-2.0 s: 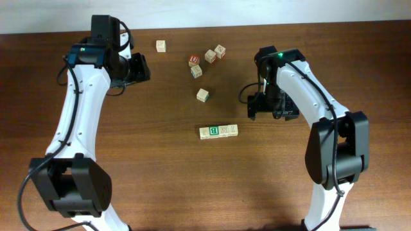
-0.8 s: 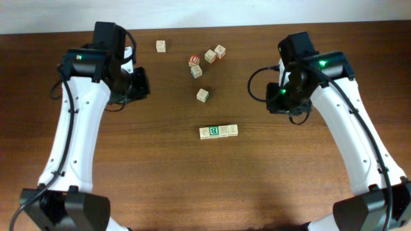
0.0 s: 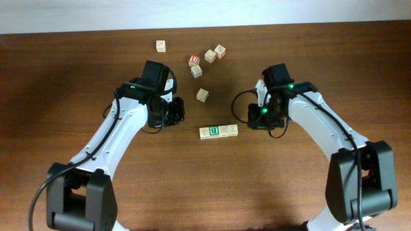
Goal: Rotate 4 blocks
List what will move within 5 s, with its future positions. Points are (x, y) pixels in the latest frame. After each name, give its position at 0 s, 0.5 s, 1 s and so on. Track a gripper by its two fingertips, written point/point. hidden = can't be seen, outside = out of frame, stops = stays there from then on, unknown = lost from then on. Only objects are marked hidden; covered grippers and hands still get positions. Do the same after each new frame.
robot's left gripper: (180, 118)/(180, 118) (185, 114)/(185, 114) (189, 121)/(189, 121) (188, 133)/(188, 133) (191, 137)/(191, 137) (196, 135)/(196, 135) stops
robot's right gripper: (248, 125)/(252, 125) (245, 130)/(249, 131) (246, 129)/(249, 130) (245, 125)/(246, 125) (243, 128)/(244, 129) (239, 130)/(239, 130) stops

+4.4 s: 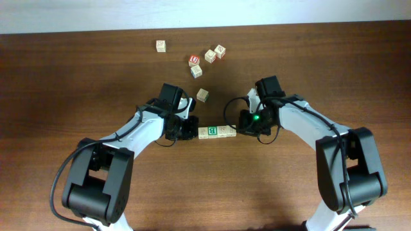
pale wooden letter block: (203, 133) (203, 133) (203, 133) (203, 133) (202, 133) (198, 132) (198, 131) (192, 132) (185, 134) (190, 136) (196, 135)
wooden block with green B: (213, 132) (213, 132) (213, 132) (212, 132) (212, 132) (208, 132) (207, 130) (201, 131) (194, 132) hidden (204, 130)
wooden block with blue side: (222, 132) (222, 132) (222, 132) (222, 132) (221, 132) (218, 132) (216, 130) (210, 129) (204, 130) hidden (220, 126)
wooden block with red face: (231, 131) (231, 131) (231, 131) (231, 131) (231, 131) (227, 132) (226, 130) (219, 127) (213, 128) hidden hidden
robot's left gripper: (197, 133)/(197, 133) (197, 133)/(197, 133) (197, 133)/(197, 133) (197, 133)/(197, 133) (197, 134)/(197, 134) (194, 133)/(194, 133) (193, 133)/(193, 133) (187, 134)/(187, 134) (181, 139)/(181, 139) (186, 139)/(186, 139) (189, 139)/(189, 139)
robot's right gripper: (237, 131)/(237, 131) (238, 132)/(238, 132) (237, 132)/(237, 132) (237, 132)/(237, 132) (236, 132)/(237, 132) (232, 132)/(232, 132) (232, 130)/(232, 130) (223, 129)/(223, 129) (217, 128)/(217, 128) (197, 132)/(197, 132) (212, 123)/(212, 123)

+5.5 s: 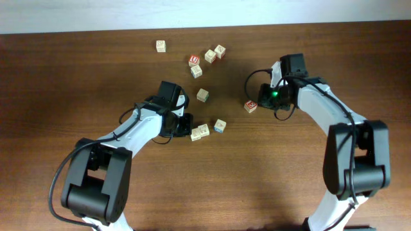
wooden block with blue side: (220, 126) (220, 126) (220, 126) (216, 123) (214, 122) (213, 122) (211, 125) (211, 127) stops
wooden block with red face: (250, 107) (241, 110) (235, 114) hidden hidden (236, 114) (236, 114) (234, 115) (226, 120) (223, 122) (219, 123)
robot's left gripper: (188, 130)/(188, 130) (188, 129)/(188, 129) (188, 130)/(188, 130) (188, 129)/(188, 129) (188, 130)/(188, 130) (188, 130)/(188, 130) (188, 130)/(188, 130) (180, 130)/(180, 130) (184, 136)/(184, 136) stops
robot's right gripper: (258, 101)/(258, 101) (246, 107)/(246, 107) (237, 124)/(237, 124) (221, 128)/(222, 128) (221, 131)/(222, 131) (217, 111)/(217, 111) (214, 122)/(214, 122) (242, 97)/(242, 97) (226, 113)/(226, 113) (230, 118)/(230, 118) (222, 119)/(234, 118)

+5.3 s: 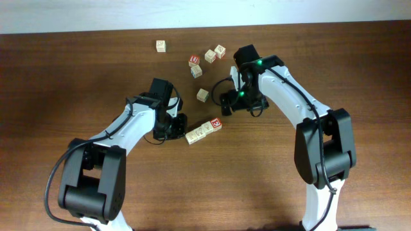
pale wooden letter block: (191, 137) (191, 137) (191, 137) (191, 137) (191, 137) (191, 137) (191, 137) (187, 138) (182, 138) stops
wooden block with green B: (200, 133) (200, 133) (200, 133) (200, 133) (200, 133) (200, 133) (200, 133) (196, 134) (191, 136) stops
wooden block with blue side: (208, 128) (208, 128) (208, 128) (208, 128) (208, 128) (208, 128) (208, 128) (204, 131) (200, 133) stops
wooden block with red face: (216, 124) (216, 124) (216, 124) (216, 124) (216, 124) (216, 124) (216, 124) (213, 128) (209, 132) stops
robot's left gripper: (184, 135)/(184, 135) (185, 131)/(185, 131) (185, 131)/(185, 131) (165, 132)/(165, 132) (158, 129)/(158, 129) (179, 139)/(179, 139) (185, 141)/(185, 141) (181, 139)/(181, 139) (173, 142)/(173, 142) stops
robot's right gripper: (224, 113)/(249, 108) (231, 111)/(257, 105) (231, 111)/(257, 105) (228, 106)/(251, 101) (238, 106)/(238, 106) (228, 107)/(228, 107) (223, 117)/(223, 117) (217, 126)/(217, 126) (222, 132)/(222, 132) (217, 132)/(217, 132) (217, 132)/(217, 132)

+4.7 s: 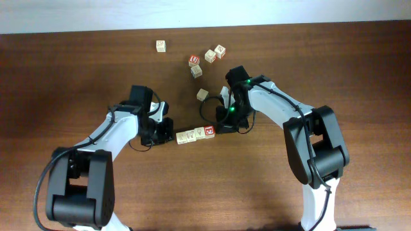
robot's right gripper: (217, 132)/(217, 132) (217, 132)/(217, 132) (217, 132)/(217, 132) (213, 134)/(214, 134) (210, 130)/(211, 130) (209, 129)/(209, 129) (211, 127)/(211, 127) (210, 130)/(211, 130) (213, 126)/(213, 126) stops

